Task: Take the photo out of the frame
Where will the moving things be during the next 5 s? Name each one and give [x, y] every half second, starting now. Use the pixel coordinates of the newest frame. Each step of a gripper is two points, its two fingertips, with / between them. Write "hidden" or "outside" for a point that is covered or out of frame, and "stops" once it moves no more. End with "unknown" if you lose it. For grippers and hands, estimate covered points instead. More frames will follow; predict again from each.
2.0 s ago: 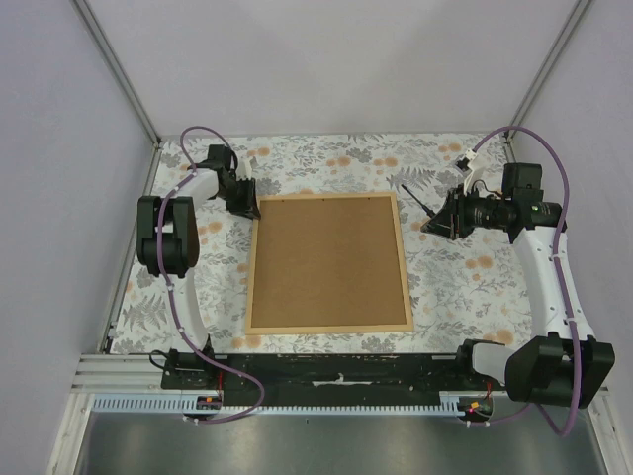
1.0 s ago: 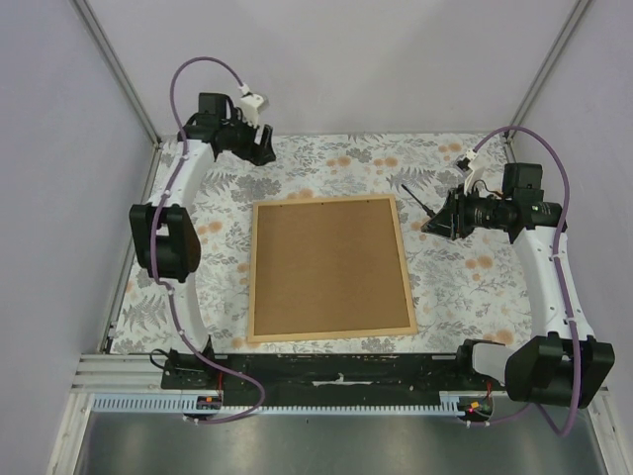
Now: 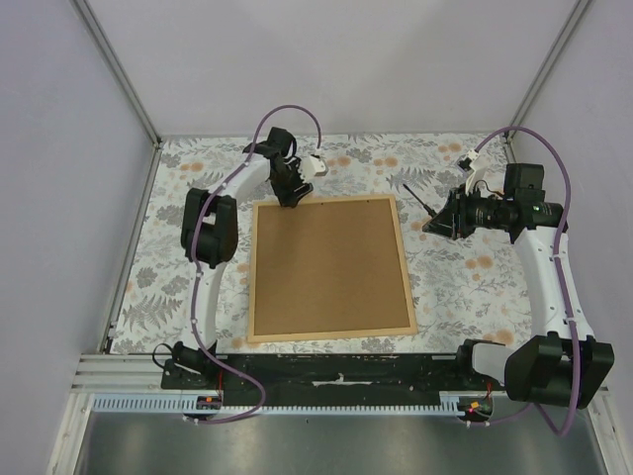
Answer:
wooden picture frame: [327, 265] [322, 255] [321, 247] [335, 247] [354, 253] [362, 255] stops
red-handled screwdriver: [428, 208] [428, 208] [427, 208] [422, 211] [375, 234] [331, 257] [320, 280] [316, 282] stops
robot's left gripper: [289, 192]/[295, 207] [287, 199]/[291, 204] [250, 206]/[256, 207] [250, 248]/[265, 249] [279, 274]/[295, 274] [264, 246]/[281, 252] [262, 252]/[279, 260] [265, 254]/[281, 262] [275, 263]/[286, 271] [279, 269]/[286, 274] [280, 270]/[285, 273]
robot's right gripper: [424, 226]/[428, 224] [424, 226]/[428, 224] [424, 226]/[428, 223] [418, 228]/[421, 226] [377, 245]/[379, 244] [331, 270]/[334, 270] [325, 294]/[327, 293] [321, 293]/[324, 293] [320, 289]/[323, 289] [325, 291]/[328, 291] [319, 295]/[322, 295]

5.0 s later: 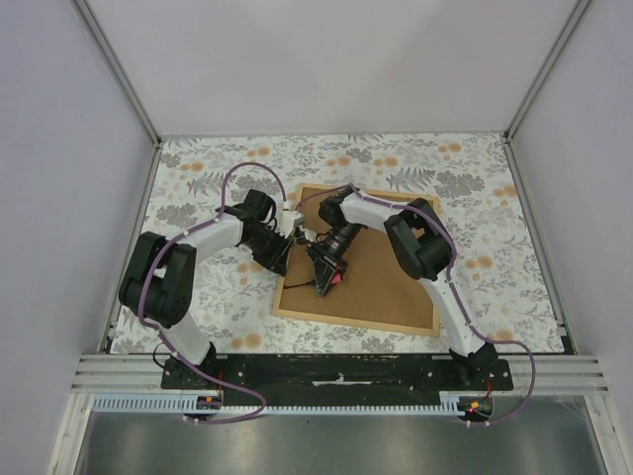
red-handled screwdriver: [314, 282] [322, 275] [316, 281] [315, 280] [314, 277] [310, 271] [310, 271] [329, 278] [335, 276] stops
robot's right gripper: [319, 295]/[322, 295] [326, 288]/[329, 288] [321, 294]/[324, 294] [320, 292]/[323, 292] [318, 288]/[321, 288] [312, 278]/[315, 278] [309, 278]/[313, 278] [333, 286]/[336, 285] [339, 285]/[342, 284] stops

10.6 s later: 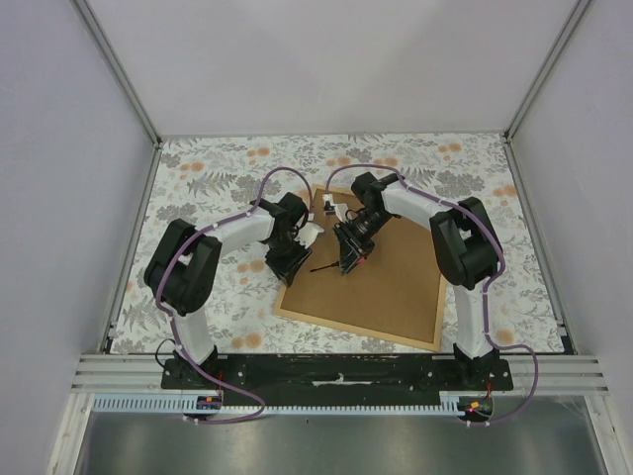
red-handled screwdriver: [338, 264] [338, 264] [335, 256] [329, 240] [333, 241] [330, 245] stops
robot's left gripper: [284, 279]/[290, 284] [283, 280]/[289, 284] [283, 280]/[288, 283] [283, 251]/[299, 259] [288, 241]/[301, 247] [294, 246]/[301, 248] stops
robot's right gripper: [341, 272]/[344, 271] [341, 273]/[344, 271] [339, 270]/[342, 269] [330, 248]/[333, 247] [336, 250]/[339, 249] [332, 257]/[335, 257] stops

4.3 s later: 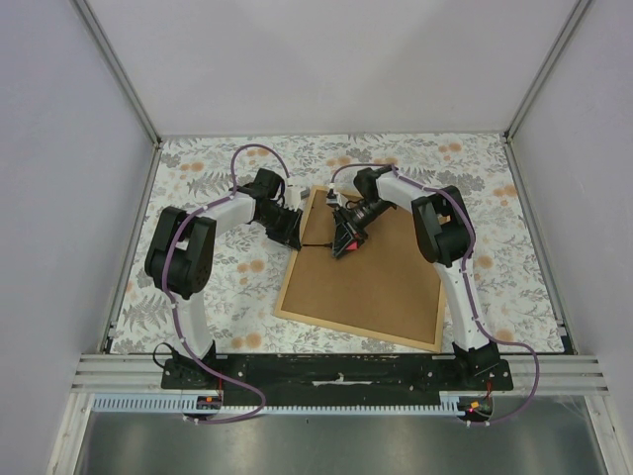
red-handled screwdriver: [330, 245] [329, 246] [328, 246] [326, 246] [320, 253] [325, 248] [342, 249] stops
robot's right gripper: [333, 256]/[336, 257] [333, 258]/[336, 259] [332, 259]/[335, 260] [329, 259]/[332, 261] [316, 275]/[321, 276] [328, 262]/[332, 262] [344, 269]/[348, 269] stops

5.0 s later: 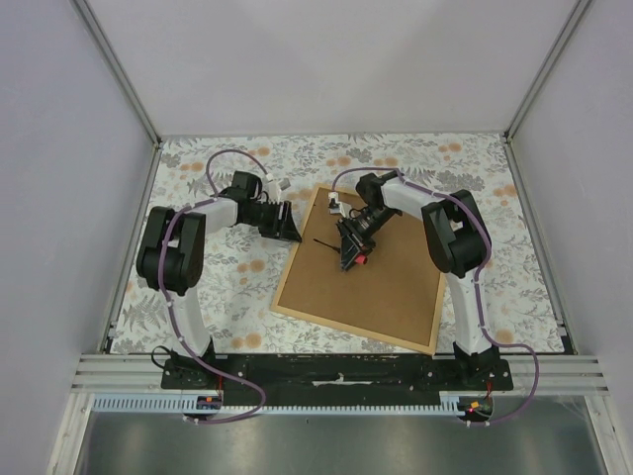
robot's left gripper: [290, 239]/[300, 240] [289, 235]/[307, 242] [295, 238]/[304, 242] [293, 236]/[302, 241] [293, 238]/[302, 242] [296, 240]/[299, 241] [297, 238]/[297, 238] [292, 237]/[292, 237] [269, 231]/[291, 240] [264, 277]/[281, 292] [267, 273]/[280, 284]

